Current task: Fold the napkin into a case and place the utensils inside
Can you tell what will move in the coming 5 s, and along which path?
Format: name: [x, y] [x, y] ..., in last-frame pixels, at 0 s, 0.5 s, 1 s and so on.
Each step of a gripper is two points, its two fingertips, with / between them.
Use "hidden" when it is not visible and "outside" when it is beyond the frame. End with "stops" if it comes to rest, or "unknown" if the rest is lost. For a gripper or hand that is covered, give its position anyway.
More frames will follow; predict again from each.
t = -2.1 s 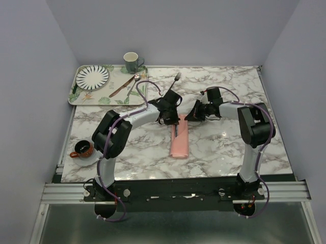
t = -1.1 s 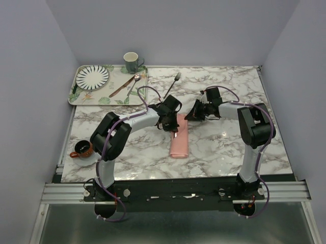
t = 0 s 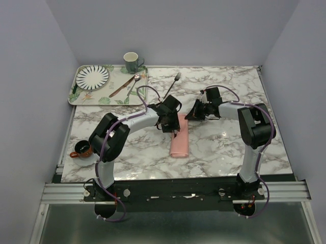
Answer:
metal fork: [173, 85] [173, 85] [173, 85] [173, 85] [174, 87] [180, 91] [192, 102] [203, 111] [205, 109] [205, 113] [205, 114]
robot's left gripper: [172, 132]/[179, 130] [164, 79]/[173, 80] [166, 82]/[171, 83] [166, 92]/[169, 93] [168, 96]/[168, 96] [177, 95]/[177, 95] [194, 114]/[194, 114] [201, 117]/[202, 118] [181, 85]/[188, 85] [197, 94]/[201, 95] [198, 94]/[198, 94]
robot's right gripper: [186, 118]/[186, 118] [181, 113]/[190, 118] [183, 106]/[193, 109] [190, 101]/[200, 104] [191, 102]/[202, 105] [195, 100]/[204, 104] [195, 105]/[201, 113] [201, 112]/[201, 112] [203, 106]/[203, 106] [200, 116]/[200, 116] [200, 112]/[202, 110]

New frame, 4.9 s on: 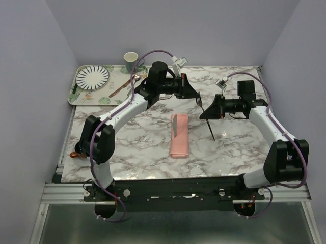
metal fork: [205, 115] [204, 113] [200, 117] [202, 117] [195, 108] [189, 104] [186, 105] [181, 107] [180, 105] [181, 104] [183, 107]
robot's left gripper: [199, 95]/[199, 95] [195, 95]/[195, 95] [193, 99]/[193, 99] [193, 99]/[193, 99] [172, 98]/[180, 96] [159, 102]/[167, 99] [171, 88]/[173, 87] [179, 89]/[181, 88] [165, 93]/[171, 90] [160, 104]/[167, 101] [159, 104]/[166, 101]
robot's right gripper: [200, 117]/[200, 116] [201, 111]/[205, 108] [198, 112]/[202, 109] [197, 112]/[197, 112] [192, 104]/[192, 104] [184, 98]/[184, 98] [182, 99]/[182, 99] [180, 101]/[180, 101] [182, 99]/[182, 99] [182, 99]/[182, 99] [182, 103]/[182, 103]

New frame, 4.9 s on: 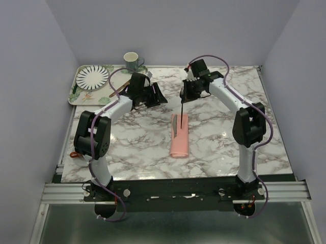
pink folded napkin: [179, 136] [179, 136] [180, 136] [181, 139] [182, 142] [182, 142] [183, 143] [183, 142] [182, 139] stops
silver knife: [175, 133] [175, 133] [176, 134] [177, 136] [178, 139] [178, 139] [179, 139] [178, 138] [178, 136] stops
metal fork: [182, 106] [183, 110] [183, 116] [183, 122] [184, 125] [184, 125] [184, 126] [184, 125] [184, 127] [184, 132] [183, 134]
robot's left gripper: [159, 104]/[166, 101] [157, 106]/[164, 103] [157, 108]/[164, 105] [157, 110]/[163, 107] [170, 114]/[173, 112] [175, 121]/[178, 119] [177, 121]/[178, 120] [177, 119]/[177, 119] [175, 118]/[175, 118] stops
robot's right gripper: [182, 102]/[182, 102] [183, 106]/[183, 106] [183, 113]/[183, 113] [184, 122]/[184, 122] [184, 123]/[184, 123] [184, 124]/[184, 124] [185, 124]/[185, 124] [184, 122]/[184, 122] [185, 124]/[185, 124] [184, 128]/[184, 128] [184, 132]/[184, 132]

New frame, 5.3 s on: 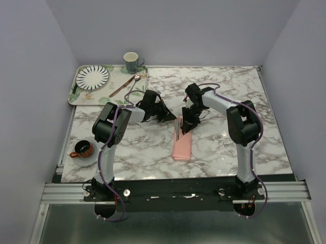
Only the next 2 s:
robot's left gripper: [175, 117]/[175, 117] [175, 117]/[175, 117] [168, 114]/[174, 110] [154, 78]/[167, 79] [133, 104]/[147, 106]
robot's right gripper: [183, 132]/[185, 133] [180, 126]/[185, 126] [177, 107]/[188, 106] [210, 79]/[224, 78] [218, 112]/[232, 111]

